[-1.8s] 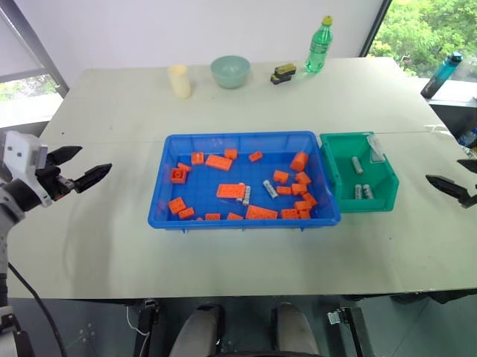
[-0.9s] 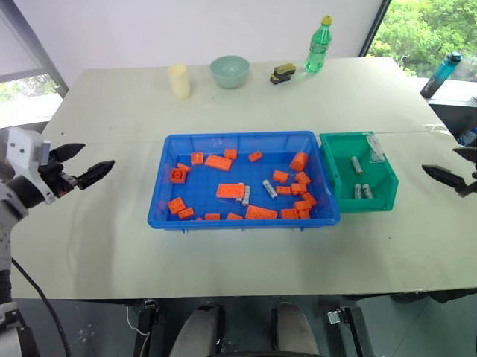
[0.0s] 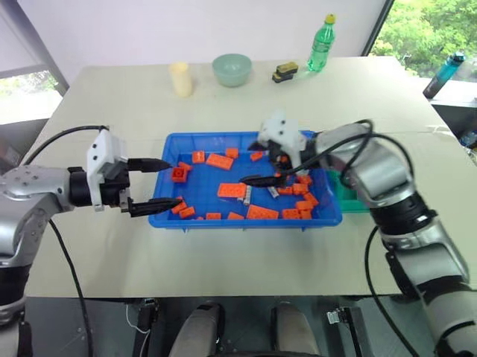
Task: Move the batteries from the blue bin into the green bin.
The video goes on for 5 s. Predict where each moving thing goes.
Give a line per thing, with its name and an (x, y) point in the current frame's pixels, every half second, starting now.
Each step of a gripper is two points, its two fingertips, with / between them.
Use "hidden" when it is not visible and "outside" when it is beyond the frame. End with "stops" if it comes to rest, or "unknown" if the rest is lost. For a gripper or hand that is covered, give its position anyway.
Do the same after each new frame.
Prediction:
large orange brick: (232, 190) (227, 191) (205, 186) (186, 188) (182, 198) stops
grey battery: (241, 192) (238, 193) (236, 192) (235, 192) (233, 192) (235, 192) (237, 185) (249, 166) (251, 166) (240, 186) (239, 187)
left gripper: (172, 165)/(183, 201) (178, 168)/(189, 205) (180, 165)/(190, 202) (182, 163)/(192, 199) (186, 163)/(196, 200) (189, 164)/(198, 201) (191, 164)/(200, 200) (196, 161)/(205, 197) (199, 159)/(208, 195) stops
right gripper: (238, 180)/(247, 147) (213, 199)/(225, 171) (192, 193)/(203, 170) (175, 190)/(185, 170) (211, 201)/(221, 176) (224, 206)/(234, 179) (228, 196)/(237, 175) (236, 174)/(248, 159) (237, 171)/(251, 158) (228, 193)/(243, 175) (228, 197)/(241, 177)

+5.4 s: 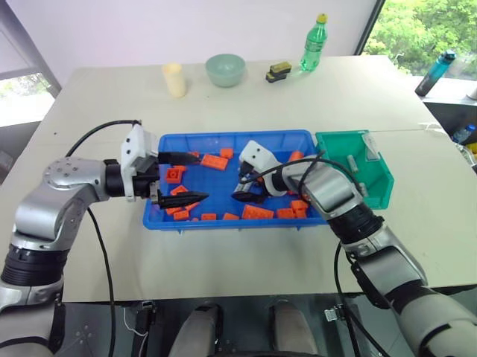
grey battery: (246, 187) (244, 188) (241, 188) (241, 188) (257, 168) (319, 154) hidden hidden (342, 168) hidden (347, 174)
grey battery: (239, 187) (237, 187) (234, 187) (233, 187) (234, 186) (234, 186) (234, 186) (234, 186) (234, 183) (278, 165) (341, 153)
right gripper: (230, 196)/(240, 177) (233, 196)/(241, 177) (234, 198)/(243, 178) (233, 198)/(243, 177) (248, 177)/(262, 158) (306, 157)/(327, 141) (281, 168)/(303, 148) (223, 189)/(240, 166) (222, 192)/(237, 173) (265, 173)/(282, 157) (314, 151)/(336, 133)

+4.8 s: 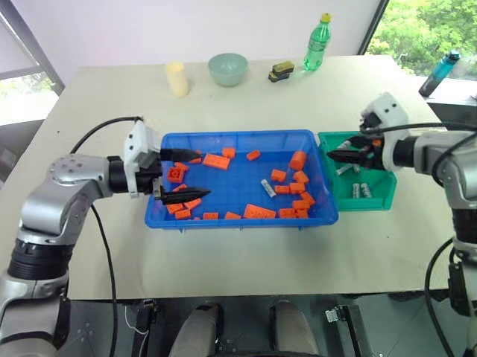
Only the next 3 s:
grey battery: (344, 170) (353, 181) (354, 181) hidden hidden hidden (356, 182)
grey battery: (342, 148) (339, 161) stops
grey battery: (268, 188) (268, 188) (269, 188) (271, 188) (302, 182) (334, 176) (356, 175)
left gripper: (202, 155)/(212, 191) (202, 155)/(212, 190) (203, 161)/(213, 196) (201, 160)/(212, 196) (194, 154)/(205, 188) (187, 148)/(199, 180) (177, 142)/(191, 172)
right gripper: (326, 154)/(347, 140) (297, 146)/(319, 123) (270, 193)/(282, 165) (258, 203)/(272, 180) (289, 187)/(308, 166) (320, 171)/(344, 151) (342, 165)/(363, 145)

